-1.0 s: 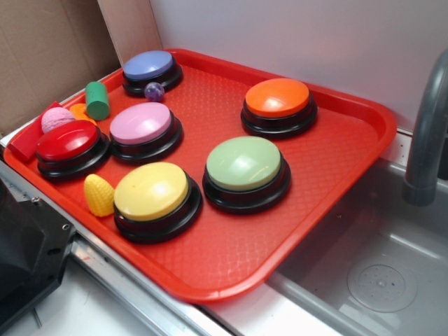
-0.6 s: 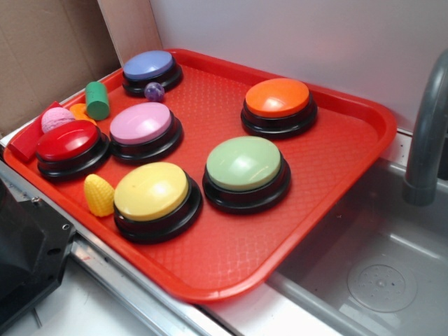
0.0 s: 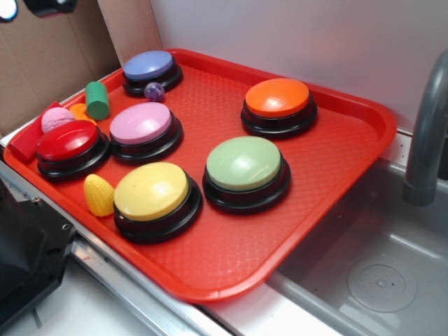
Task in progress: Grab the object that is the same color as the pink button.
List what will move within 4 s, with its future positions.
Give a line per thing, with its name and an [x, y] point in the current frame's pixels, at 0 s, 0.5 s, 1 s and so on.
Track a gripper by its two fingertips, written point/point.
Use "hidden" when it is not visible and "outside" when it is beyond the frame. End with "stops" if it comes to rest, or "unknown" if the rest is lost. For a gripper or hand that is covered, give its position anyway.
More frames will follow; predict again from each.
pink textured ball: [58, 123] [58, 123] [58, 123] [58, 123] [58, 123] [59, 123] [59, 123] [84, 82] [117, 46]
robot's right gripper: [15, 17]/[62, 10] [33, 61]/[87, 49] [34, 93]/[86, 83] [34, 108]/[84, 98] [41, 122]/[89, 111] [44, 127]/[84, 118] [51, 126]/[79, 120] [73, 78]/[100, 74] [136, 44]/[159, 41]

